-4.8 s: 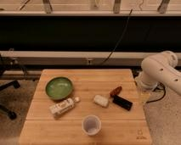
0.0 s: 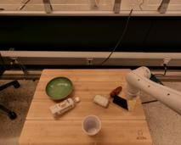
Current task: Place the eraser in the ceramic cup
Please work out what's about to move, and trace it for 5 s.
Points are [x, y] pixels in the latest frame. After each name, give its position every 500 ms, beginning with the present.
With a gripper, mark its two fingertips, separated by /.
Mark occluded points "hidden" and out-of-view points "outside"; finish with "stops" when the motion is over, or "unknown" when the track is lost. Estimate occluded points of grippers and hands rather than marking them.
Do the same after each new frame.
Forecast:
robot's right gripper: [129, 111]/[122, 94] [129, 110]/[122, 94] [129, 110]/[121, 94] [129, 112]/[122, 95] [129, 114]/[122, 97] [127, 114]/[120, 97] [125, 111]/[121, 102] [124, 107]/[124, 106] [125, 107]/[124, 106] [124, 105]/[123, 104] [122, 103]/[122, 102]

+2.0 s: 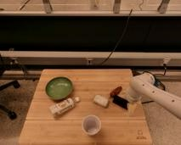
black rectangular eraser: [122, 103] [122, 103] [121, 102] [121, 102] [121, 102] [120, 102] [120, 101] [118, 102] [116, 103] [114, 104] [111, 105]
robot's right gripper: [129, 114]/[122, 97] [127, 114]/[120, 97] [125, 111]/[121, 102] [124, 107]/[124, 106] [125, 107]/[124, 106] [124, 105]/[123, 104] [122, 103]/[122, 102] [120, 102]/[120, 101] [117, 99]/[116, 98] [113, 98]/[113, 97] [111, 97]/[110, 96]

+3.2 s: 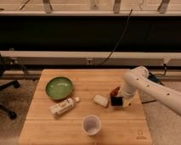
black rectangular eraser: [120, 101] [117, 102] [115, 104] [113, 105] [110, 106] [108, 107] [106, 108] [103, 109] [101, 110] [98, 111] [96, 113]
robot's right gripper: [121, 103]/[120, 101] [119, 101]/[118, 100] [116, 100]/[115, 98] [111, 97]/[111, 96] [108, 97]/[107, 96] [105, 98]/[104, 97] [103, 101]/[102, 100] [102, 104]/[101, 103] [101, 107]/[100, 107] [100, 110]/[99, 109] [99, 112]/[98, 111]

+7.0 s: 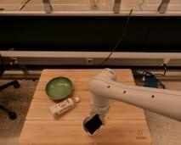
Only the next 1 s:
black rectangular eraser: [95, 123] [92, 125] [88, 126]
robot's right gripper: [98, 122]/[96, 122] [99, 128]/[90, 123] [102, 130]/[80, 119]

